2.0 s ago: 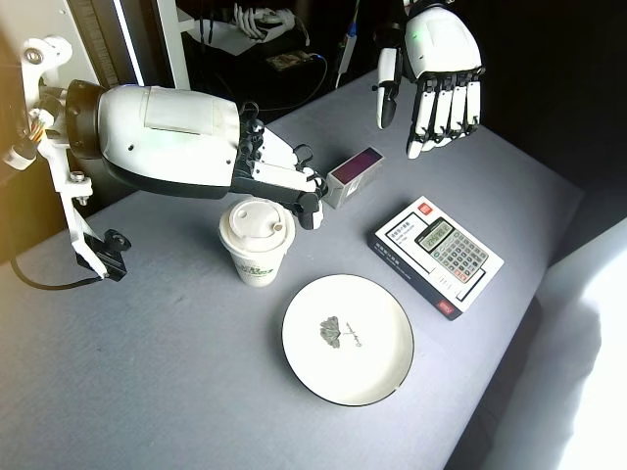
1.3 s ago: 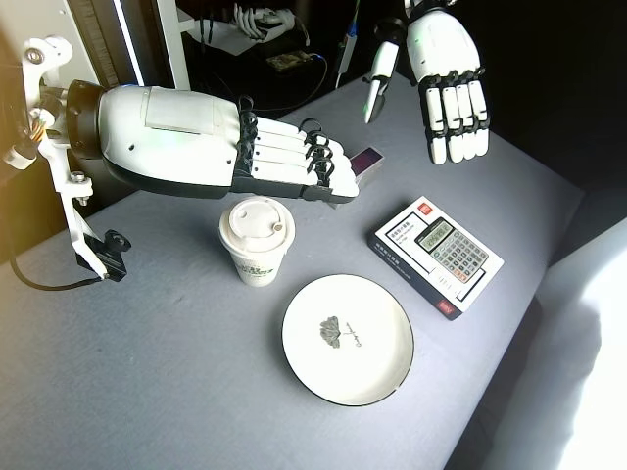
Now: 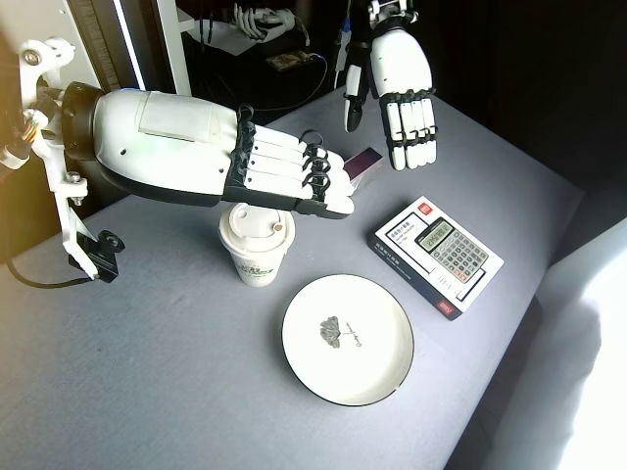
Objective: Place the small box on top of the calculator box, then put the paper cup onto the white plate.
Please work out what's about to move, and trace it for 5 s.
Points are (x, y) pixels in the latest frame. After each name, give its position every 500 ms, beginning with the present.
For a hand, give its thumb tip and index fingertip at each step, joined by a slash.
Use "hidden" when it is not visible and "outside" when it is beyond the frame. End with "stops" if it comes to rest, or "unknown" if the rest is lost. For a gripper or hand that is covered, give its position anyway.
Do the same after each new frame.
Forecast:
small purple and white box: (354, 177) (353, 177) (352, 177) (351, 176) (342, 173) (344, 166) (359, 171) (376, 178) (392, 189) (403, 203) (415, 218)
left robot hand: (265, 162)/(342, 161) (262, 164)/(338, 165) (259, 166)/(335, 170) (257, 168)/(331, 175) (253, 171)/(328, 178) (253, 170)/(328, 177) (251, 169)/(325, 179) (248, 169)/(322, 180) (248, 168)/(321, 182) (252, 165)/(326, 183) (255, 163)/(331, 184)
right robot hand: (350, 130)/(399, 168) (344, 140)/(389, 179) (339, 150)/(380, 190) (333, 160)/(370, 201) (336, 161)/(360, 200) (342, 156)/(355, 187) (359, 160)/(369, 190) (378, 165)/(388, 197) (395, 173)/(404, 207) (408, 187)/(416, 220) (421, 201)/(428, 233)

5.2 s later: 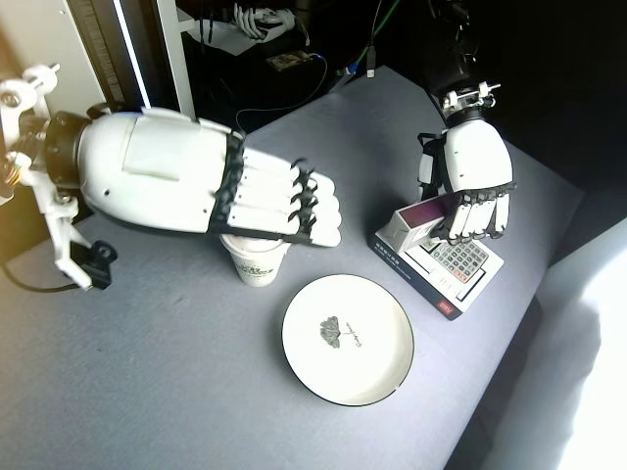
left robot hand: (257, 163)/(333, 185) (258, 163)/(332, 193) (256, 162)/(327, 192) (259, 158)/(324, 174) (270, 167)/(328, 172) (270, 178)/(330, 181) (262, 188)/(323, 193) (256, 196)/(321, 203) (252, 199)/(317, 204) stops
right robot hand: (426, 207)/(433, 238) (416, 211)/(437, 249) (399, 214)/(447, 262) (381, 209)/(458, 265) (368, 190)/(450, 249) (355, 163)/(431, 222) (343, 136)/(409, 191) (333, 121)/(390, 175) (321, 109)/(367, 165) (315, 104)/(353, 158) (311, 103)/(345, 156)

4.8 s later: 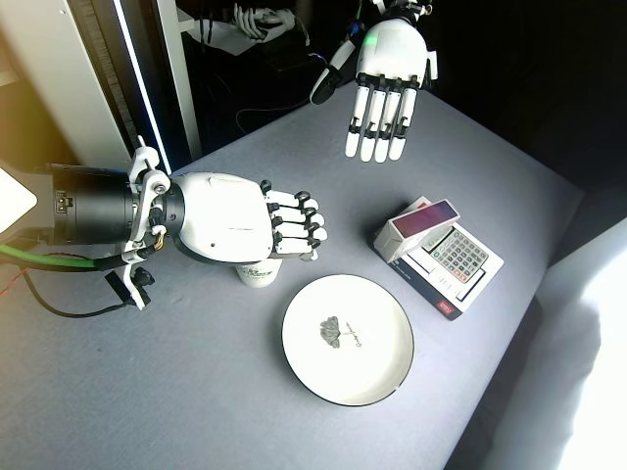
left robot hand: (249, 201)/(316, 206) (247, 202)/(313, 204) (245, 203)/(312, 204) (242, 208)/(304, 208) (247, 211)/(303, 211) (267, 222)/(318, 222) (309, 244)/(360, 244) (352, 266)/(402, 266) (374, 282)/(425, 283) (366, 288)/(419, 292) (359, 290)/(422, 299)
right robot hand: (313, 103)/(350, 156) (307, 103)/(338, 158) (303, 101)/(333, 156) (300, 100)/(330, 155) (300, 101)/(328, 155) (301, 102)/(327, 155) stops

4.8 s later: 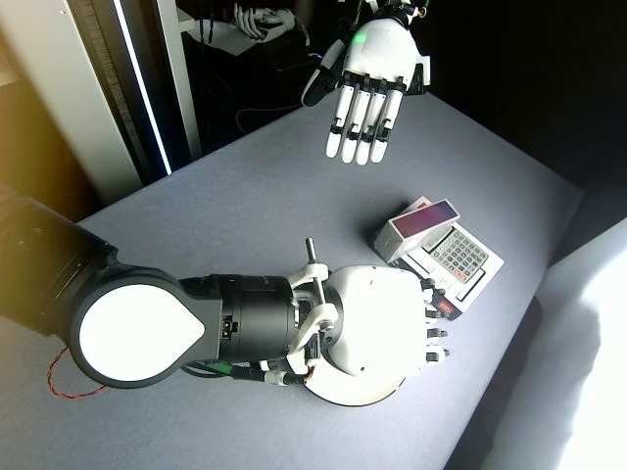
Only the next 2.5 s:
left robot hand: (361, 292)/(415, 298) (357, 289)/(432, 300) (353, 282)/(447, 301) (340, 263)/(451, 294) (308, 235)/(437, 263) (276, 206)/(424, 232)

